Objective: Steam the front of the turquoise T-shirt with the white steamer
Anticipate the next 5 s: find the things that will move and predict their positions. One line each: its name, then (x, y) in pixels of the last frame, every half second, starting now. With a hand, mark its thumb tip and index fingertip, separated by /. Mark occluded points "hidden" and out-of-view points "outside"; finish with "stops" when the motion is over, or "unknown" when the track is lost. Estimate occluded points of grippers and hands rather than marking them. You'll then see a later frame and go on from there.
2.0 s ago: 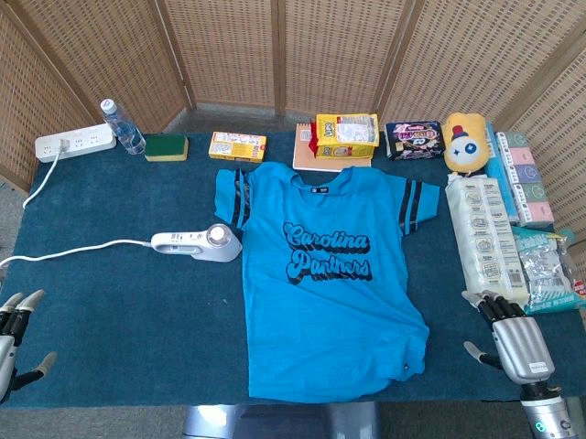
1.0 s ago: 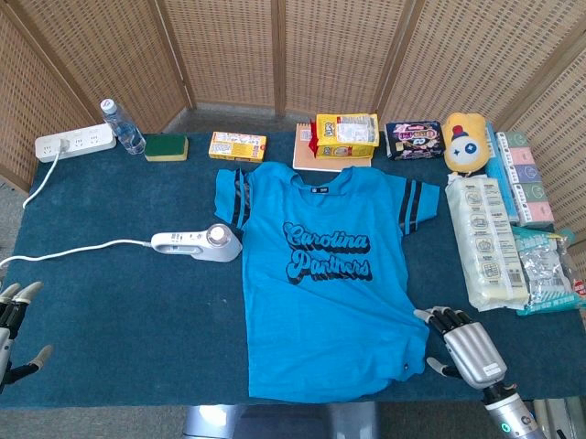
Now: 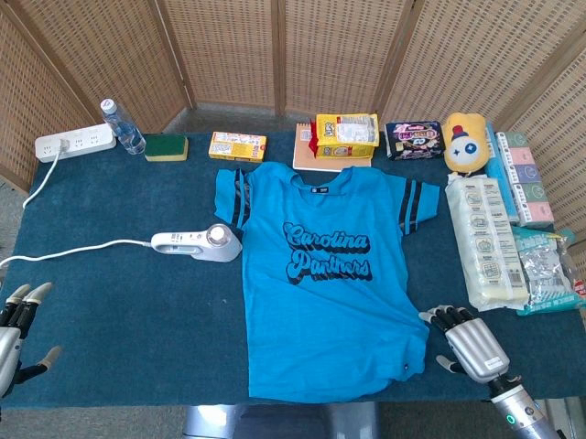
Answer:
left hand: (60, 348)/(50, 284) (51, 351)/(42, 287) (44, 350)/(33, 288) (44, 348)/(33, 286) (48, 346)/(38, 283) (72, 333)/(72, 270) (105, 302)/(112, 243) (120, 287)/(127, 230) (128, 281)/(134, 223) (144, 264)/(154, 210) (166, 251)/(178, 203)
right hand: (438, 358)/(420, 315) (420, 358)/(399, 318) (387, 360)/(371, 332) (377, 343)/(370, 329) (379, 337)/(376, 329) (389, 339)/(385, 330) (398, 337)/(395, 329) (412, 344)/(409, 335) (420, 347)/(417, 338) (422, 346)/(419, 337) (427, 343)/(424, 334)

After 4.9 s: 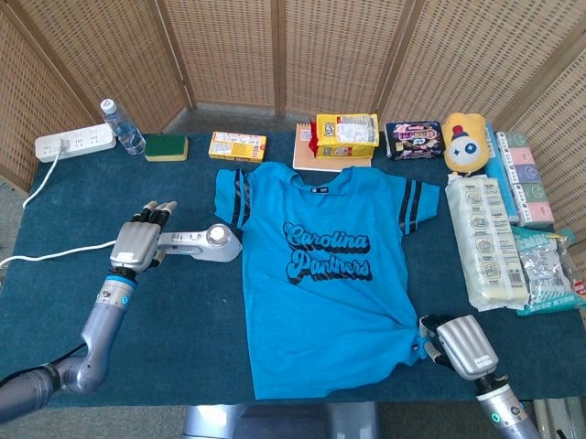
white handheld steamer: (201, 244) (201, 244) (201, 243) (200, 243) (210, 249) (241, 260) (272, 273) (289, 283) (267, 263) (256, 250) (272, 255)
left hand: (163, 252)/(175, 203) (177, 248)/(192, 201) (183, 247)/(193, 219) (182, 248)/(191, 229) (191, 252)/(203, 234) (224, 262)/(236, 244) (255, 274)/(268, 259) (272, 284)/(287, 268) (251, 262)/(263, 247) (240, 250)/(251, 234) (256, 256)/(267, 240)

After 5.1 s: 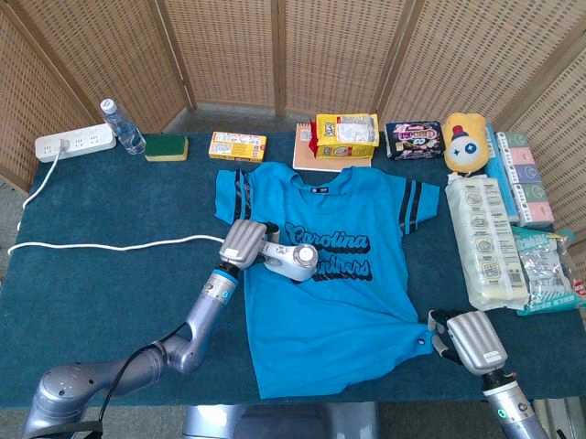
white handheld steamer: (278, 257) (299, 272) (274, 263) (257, 253) (266, 260) (292, 284) (303, 303) (292, 294) (287, 292) (300, 318) (293, 313)
left hand: (263, 259)/(275, 242) (285, 273)/(298, 258) (258, 263)/(270, 248) (241, 252)/(253, 236) (250, 260)/(263, 244) (275, 284)/(290, 268) (286, 301)/(302, 287) (275, 290)/(289, 278) (271, 292)/(286, 277) (282, 315)/(300, 302) (276, 306)/(292, 295)
right hand: (434, 338)/(431, 329) (435, 338)/(433, 329) (435, 341)/(432, 333) (438, 343)/(435, 335) stops

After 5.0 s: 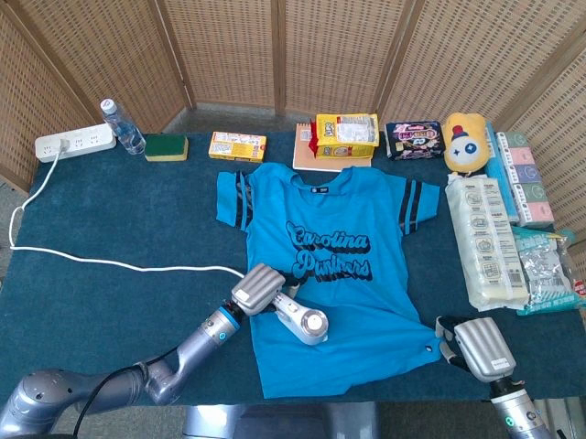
white handheld steamer: (293, 313) (280, 285) (275, 272) (289, 283) (287, 287) (265, 269) (226, 246) (203, 241) (207, 243) (204, 242) (200, 242)
left hand: (276, 306)/(292, 295) (263, 281)/(278, 267) (259, 271)/(273, 256) (273, 283)/(287, 269) (271, 284)/(286, 270) (249, 266)/(263, 252) (209, 245)/(220, 228) (188, 242)/(196, 224) (191, 244)/(199, 227) (184, 247)/(195, 200) (176, 245)/(181, 189)

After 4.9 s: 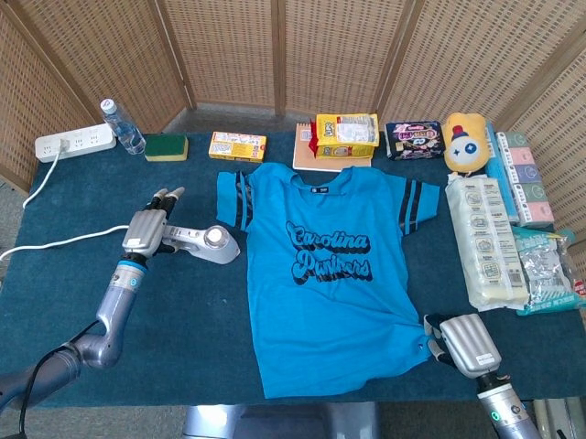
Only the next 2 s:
left hand: (177, 245)/(182, 189) (174, 244)/(177, 187) (140, 266)/(134, 201) (112, 280)/(98, 213) (80, 317)/(66, 252)
right hand: (429, 341)/(428, 333) (433, 340)/(430, 333) (445, 347)/(430, 306) (460, 362)/(449, 306) (480, 350)/(481, 298)

